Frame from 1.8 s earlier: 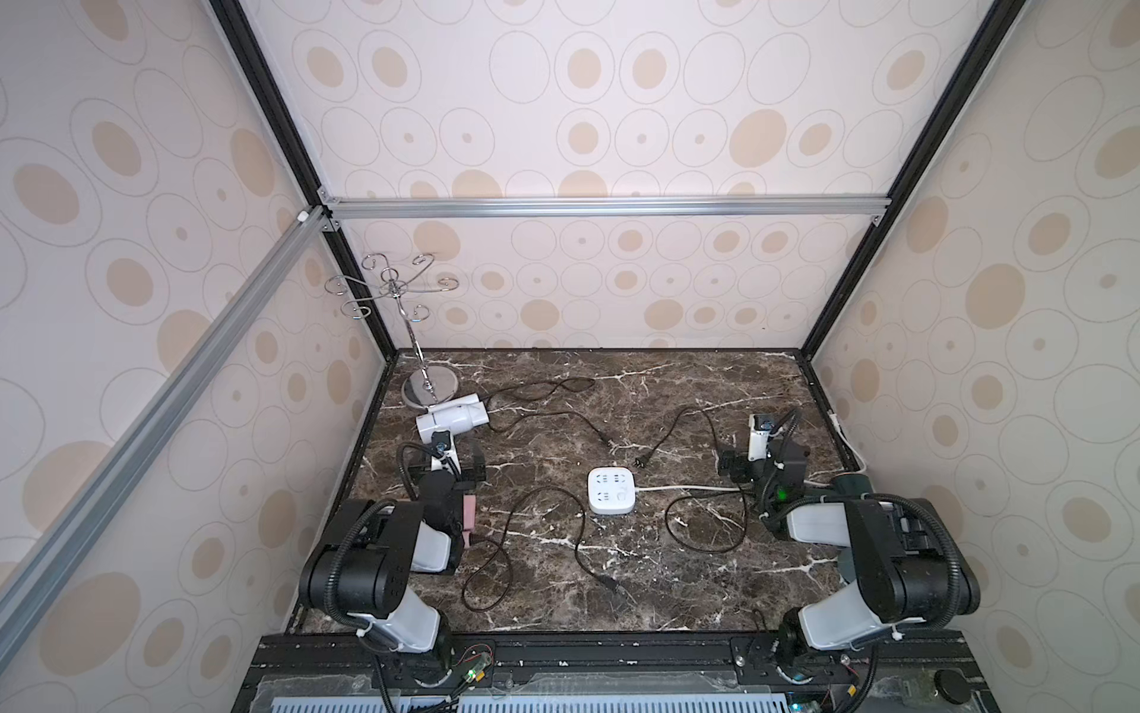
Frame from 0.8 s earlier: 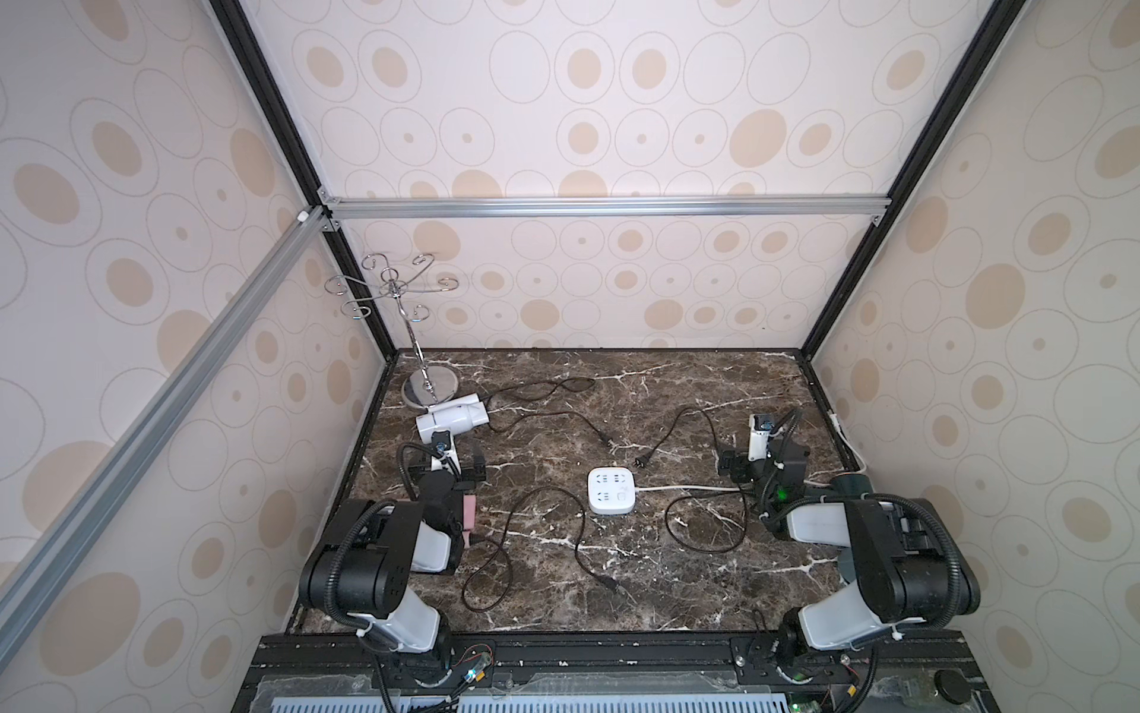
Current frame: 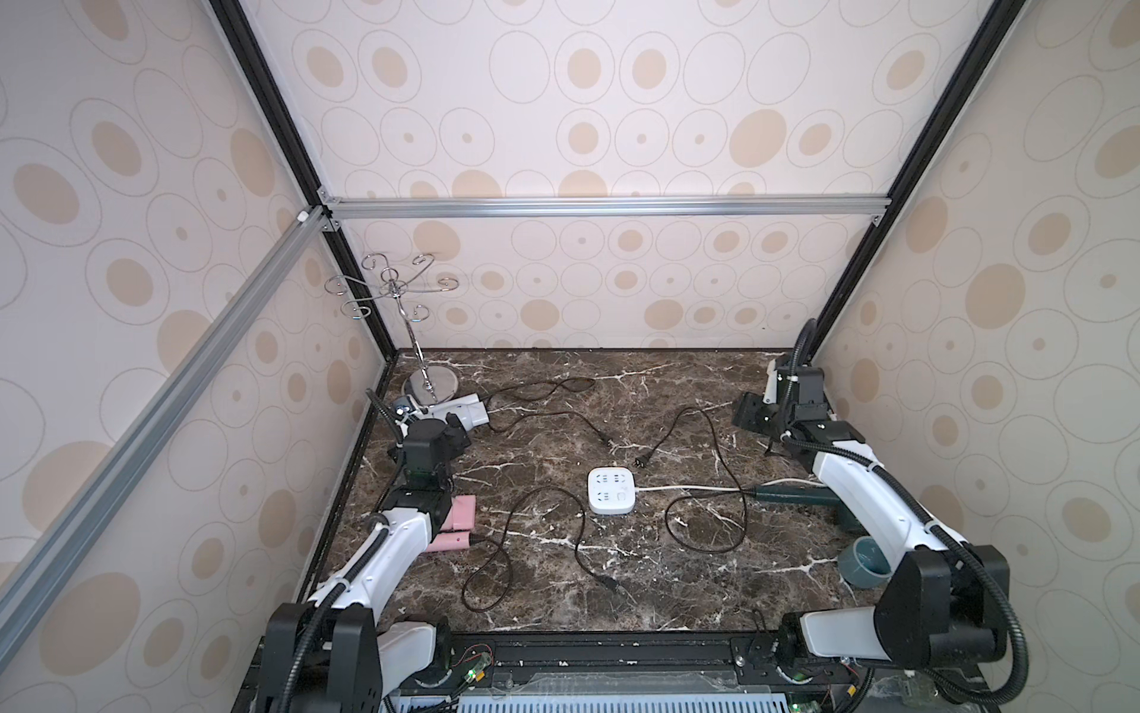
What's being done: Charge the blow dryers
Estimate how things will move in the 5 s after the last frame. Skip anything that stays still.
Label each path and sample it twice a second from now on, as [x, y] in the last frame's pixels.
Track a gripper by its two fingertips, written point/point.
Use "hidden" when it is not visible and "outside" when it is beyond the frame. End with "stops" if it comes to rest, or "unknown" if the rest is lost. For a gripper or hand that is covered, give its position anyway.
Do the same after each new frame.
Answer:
robot's left gripper: [410, 437]/[448, 415] [436, 449]/[469, 430] [465, 449]/[498, 434] [470, 446]/[502, 432] [465, 443]/[498, 428] [486, 450]/[509, 441] [507, 445]/[529, 438] [499, 441]/[525, 435] [490, 435]/[518, 429] [491, 444]/[517, 438] [561, 455]/[582, 454]
robot's right gripper: [734, 404]/[762, 411] [660, 448]/[680, 457] [645, 454]/[662, 463] [638, 459]/[656, 467] [638, 457]/[645, 460] [648, 468]/[648, 468] [635, 439]/[654, 449] [629, 440]/[654, 455] [628, 455]/[647, 461] [640, 463]/[642, 464] [651, 429]/[653, 430]

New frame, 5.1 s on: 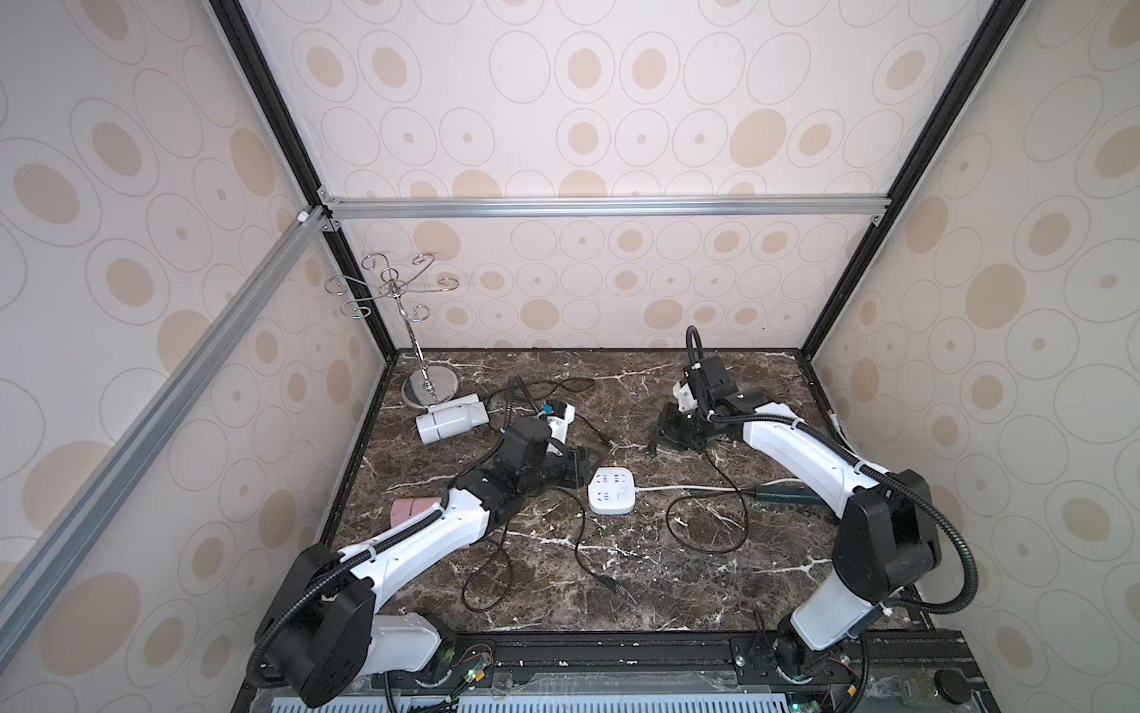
robot's left gripper: [582, 455]/[602, 456] [630, 447]/[649, 450] [641, 454]/[657, 458] [646, 458]/[654, 459] [650, 456]/[654, 456] [659, 458]/[662, 459] [664, 459]/[666, 459] [663, 450]/[665, 450] [652, 442]/[652, 440] stops

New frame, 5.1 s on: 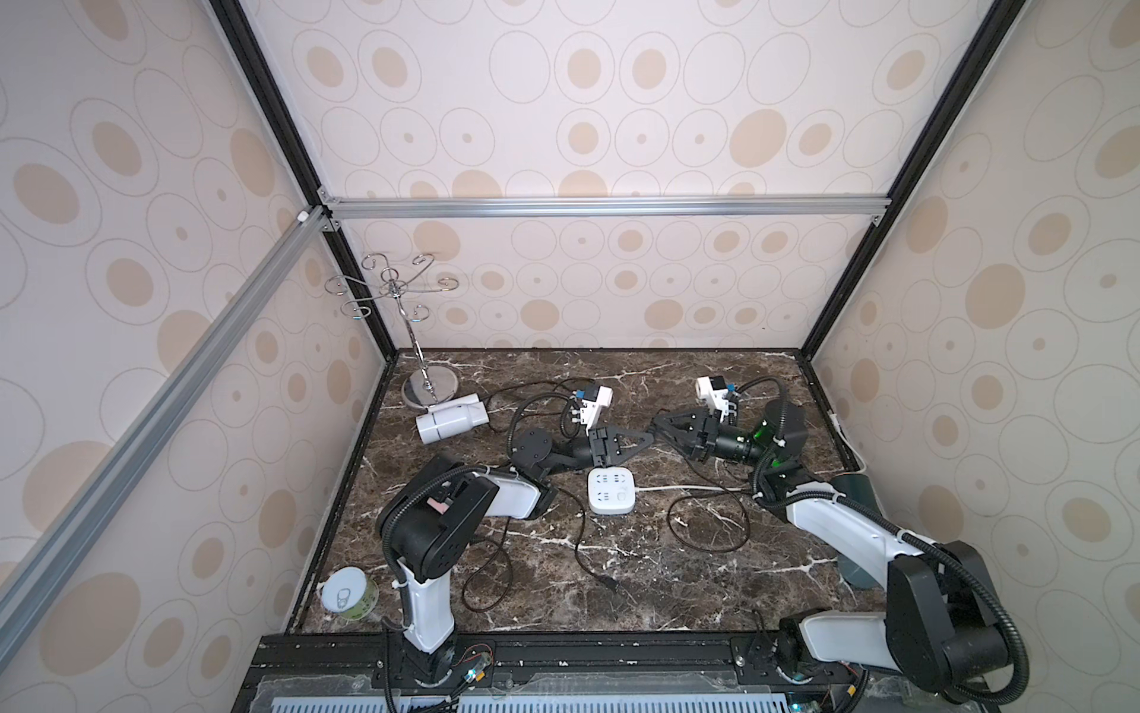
black plug of the green dryer: [650, 433] [650, 433] [652, 433] [651, 435] [640, 455] [633, 471] [628, 473] [625, 474] stops
robot's left gripper: [651, 442]/[651, 440] [651, 443]/[651, 442] [651, 446]/[651, 445] [635, 430]/[644, 428] [591, 432]/[603, 430] [571, 452]/[583, 449] [564, 457]/[577, 455] [562, 459]/[574, 458] stops
robot's right gripper: [656, 420]/[654, 429] [650, 423]/[649, 429] [646, 431]/[646, 434] [647, 430]/[647, 433] [634, 444]/[638, 443] [628, 464]/[633, 463] [623, 457]/[627, 456] [619, 459]/[624, 458] [618, 458]/[622, 458] stops

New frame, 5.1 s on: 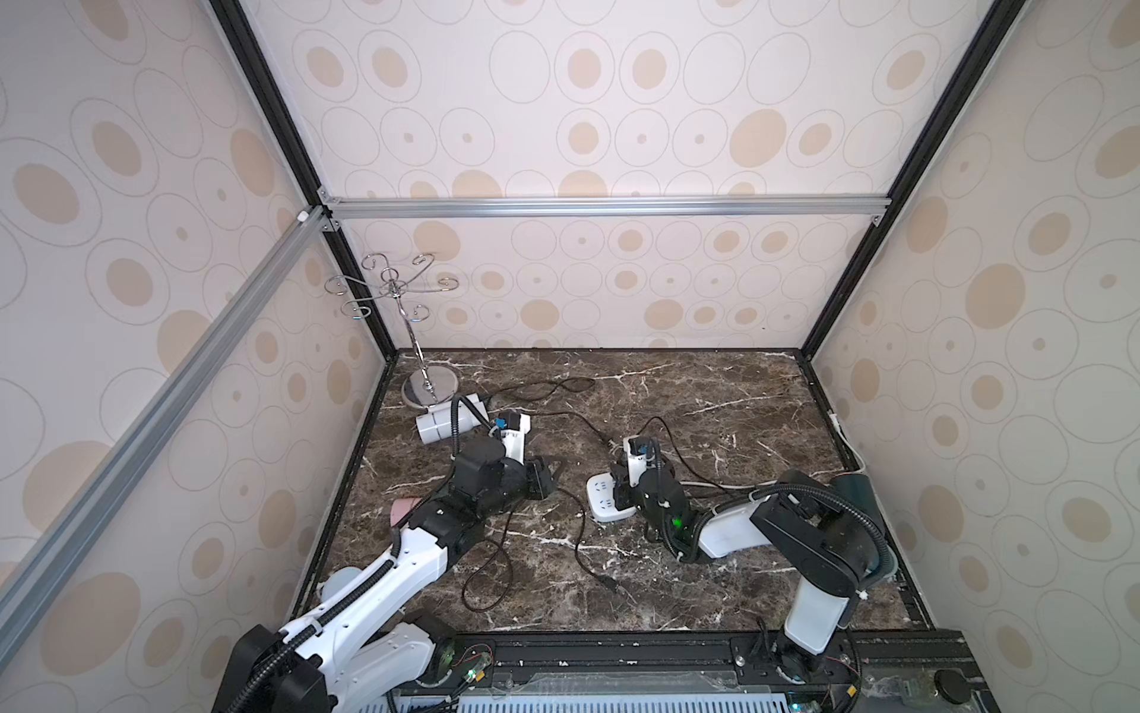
white power strip: [611, 496] [615, 499] [618, 501] [620, 504] [619, 496] [635, 506] [630, 496] stops
robot's left gripper: [552, 462]/[566, 460] [546, 463]/[560, 462] [541, 456]/[555, 455] [539, 455]/[552, 454] [536, 459]/[549, 458] [543, 445]/[557, 444] [535, 442]/[549, 440] [528, 441]/[545, 437] [541, 428]/[557, 424] [535, 433]/[554, 428] [529, 458]/[548, 451]
robot's right gripper: [613, 466]/[617, 464] [615, 468]/[619, 465] [619, 475]/[623, 473] [619, 484]/[624, 482] [625, 475]/[630, 474] [639, 484]/[645, 483] [635, 473]/[640, 472] [628, 479]/[654, 479] [620, 455]/[644, 448] [588, 427]/[610, 415] [596, 435]/[613, 425]

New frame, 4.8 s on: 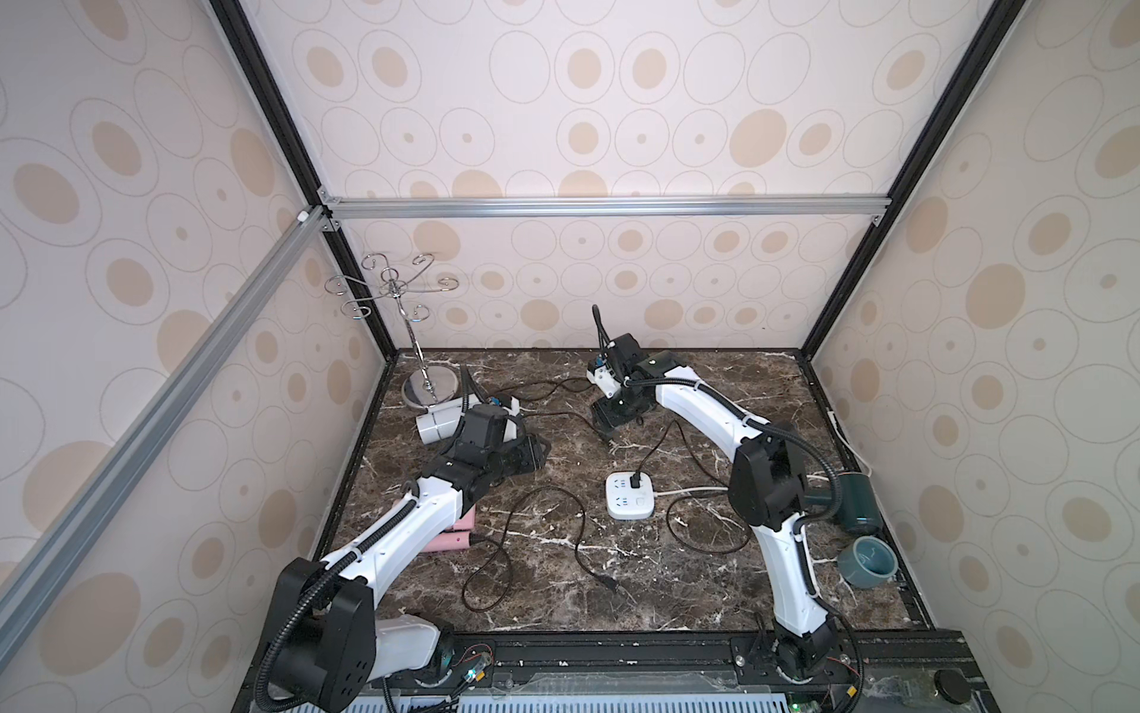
black plug of the white dryer: [607, 444] [607, 444] [607, 444] [606, 445] [594, 439] [584, 434] stops
robot's left gripper: [530, 450]/[549, 444] [529, 455]/[548, 448] [530, 456]/[548, 449] [530, 456]/[546, 450] [547, 447]/[562, 441] [561, 438]/[571, 435] [569, 437]/[577, 434] [571, 437]/[578, 435] [566, 430]/[575, 427] [575, 422]/[577, 421] [576, 422]/[576, 421]
robot's right gripper: [595, 426]/[615, 415] [599, 439]/[612, 430] [600, 446]/[613, 438] [603, 445]/[608, 442] [588, 434]/[592, 434] [583, 437]/[584, 438] [580, 431]/[580, 432] [581, 434]/[579, 435] [581, 437]/[580, 438] stops

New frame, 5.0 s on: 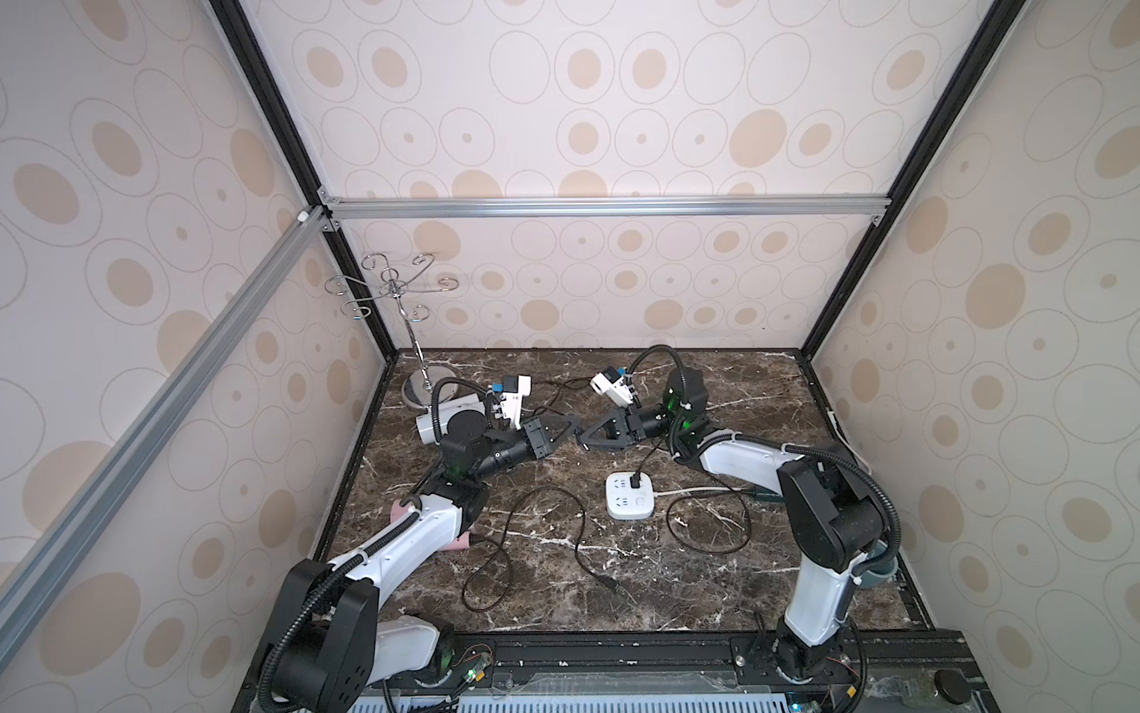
black plug of the white dryer: [577, 431] [577, 431] [577, 434] [577, 437] [577, 439] [576, 440] [578, 441] [584, 461] [604, 479] [622, 487] [627, 487]
robot's left gripper: [576, 422]/[576, 421] [573, 423]/[578, 420] [574, 430]/[579, 428] [581, 431]/[582, 431] [584, 436]/[586, 436] [584, 441]/[586, 441] [578, 431]/[580, 431] [566, 439]/[569, 438] [598, 473]/[602, 473] [619, 467]/[622, 466] [619, 470]/[622, 469]
robot's right gripper: [582, 442]/[579, 445] [582, 445]/[581, 447] [582, 445]/[580, 447] [583, 450]/[582, 452] [585, 454]/[584, 455] [585, 455]/[584, 456] [592, 441]/[590, 445] [653, 409]/[671, 406] [670, 443]/[691, 441] [673, 453]/[695, 451] [672, 457]/[693, 454]

